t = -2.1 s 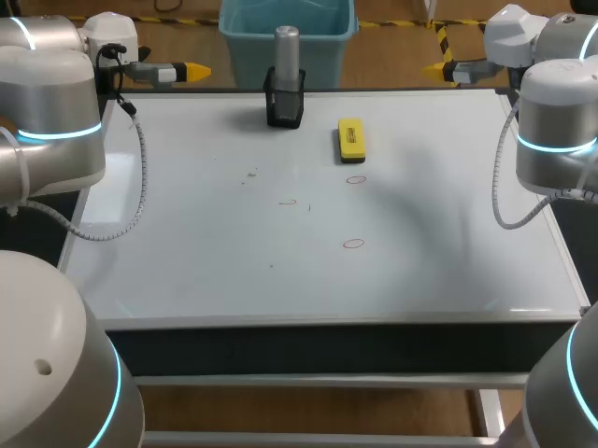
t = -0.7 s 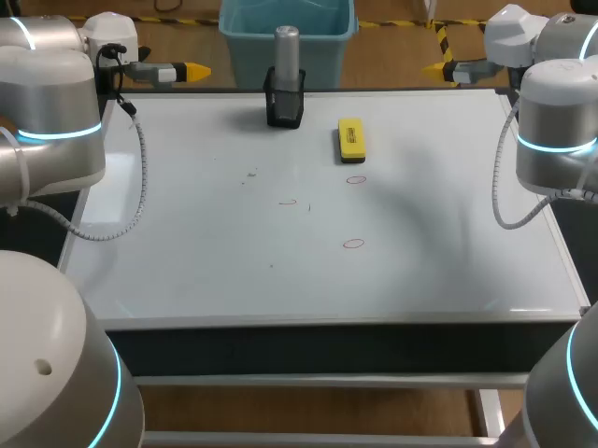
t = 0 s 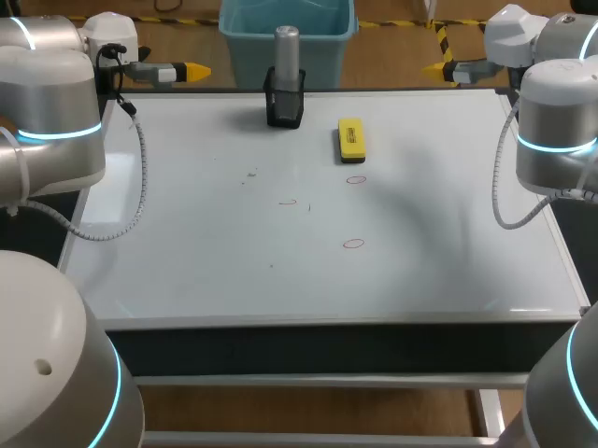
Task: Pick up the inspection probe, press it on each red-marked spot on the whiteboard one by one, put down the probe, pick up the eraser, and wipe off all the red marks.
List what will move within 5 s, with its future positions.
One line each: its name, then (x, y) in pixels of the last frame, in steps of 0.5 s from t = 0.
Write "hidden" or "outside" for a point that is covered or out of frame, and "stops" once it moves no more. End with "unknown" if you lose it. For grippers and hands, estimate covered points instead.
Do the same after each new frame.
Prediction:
robot's left gripper: (176, 59) (176, 59) (176, 59) (176, 59) (176, 59) (181, 60) (201, 61) (222, 59) (248, 45) (260, 47) (276, 47)

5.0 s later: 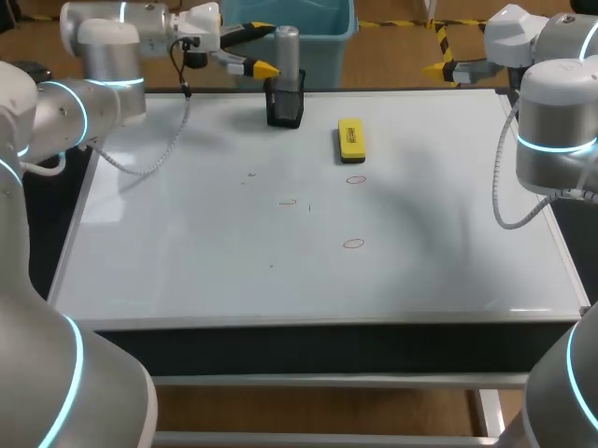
silver cylindrical inspection probe: (287, 71) (287, 71) (287, 71) (287, 71) (287, 69) (286, 69) (283, 62) (277, 47) (267, 31) (250, 40) (231, 55)
robot's left gripper: (276, 47) (289, 50) (294, 50) (296, 50) (299, 51) (298, 55) (293, 50) (295, 27) (282, 10) (262, 17) (242, 37)

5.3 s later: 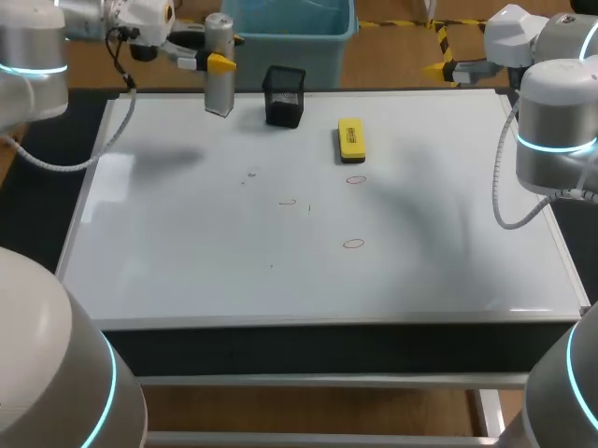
silver cylindrical inspection probe: (220, 64) (208, 75) (196, 86) (188, 94) stops
robot's left gripper: (233, 50) (219, 67) (207, 72) (197, 77) stops
robot's right gripper: (453, 50) (453, 50) (453, 50) (453, 50) (453, 50) (422, 46) (401, 60) (388, 74) (381, 72) (372, 91) (369, 109)

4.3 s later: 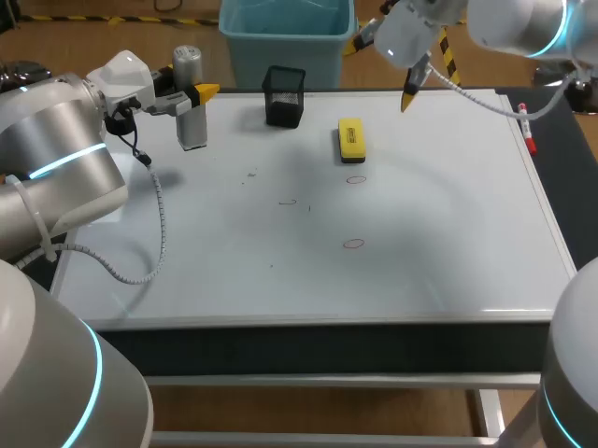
yellow whiteboard eraser: (351, 140) (351, 140) (351, 140) (351, 140) (351, 140) (351, 140) (353, 140) (381, 131) (415, 119) (450, 107) (466, 106)
robot's right gripper: (374, 84) (371, 102) (364, 124) (360, 129) (352, 139) (351, 141) (353, 141) (359, 125) (408, 102) (453, 105) (473, 108)

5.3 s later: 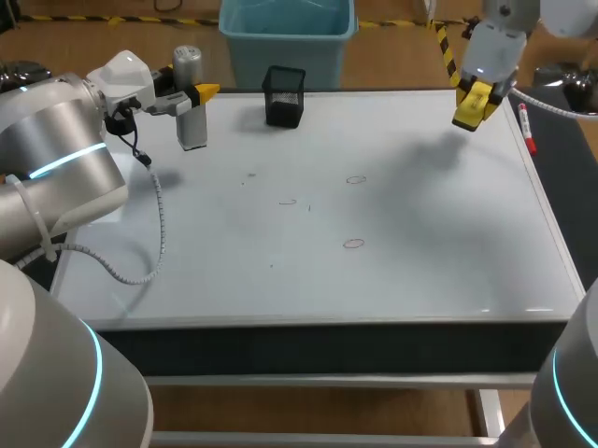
silver cylindrical inspection probe: (190, 98) (199, 99) (246, 106) (265, 130) (273, 139) (278, 146) (283, 153) (284, 157) (284, 159) (253, 132) (222, 105)
robot's left gripper: (199, 77) (200, 77) (254, 86) (276, 110) (284, 120) (291, 125) (295, 135) (295, 140) (296, 140) (284, 122) (231, 85)

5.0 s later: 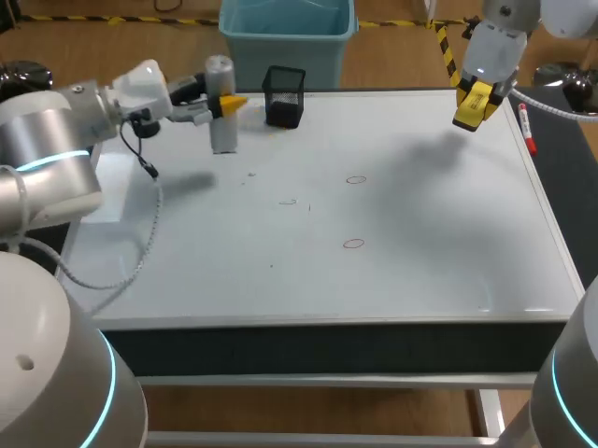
silver cylindrical inspection probe: (222, 105) (207, 103) (191, 101) (185, 100) stops
yellow whiteboard eraser: (473, 106) (473, 106) (473, 106) (445, 123) (398, 151) (351, 178) (313, 197) (291, 204) (283, 208) (289, 203) (311, 191)
robot's left gripper: (231, 85) (202, 79) (192, 78) stops
robot's right gripper: (475, 109) (475, 109) (475, 109) (445, 124) (397, 157) (349, 183) (310, 201) (290, 206) (281, 209) (288, 205) (313, 192)

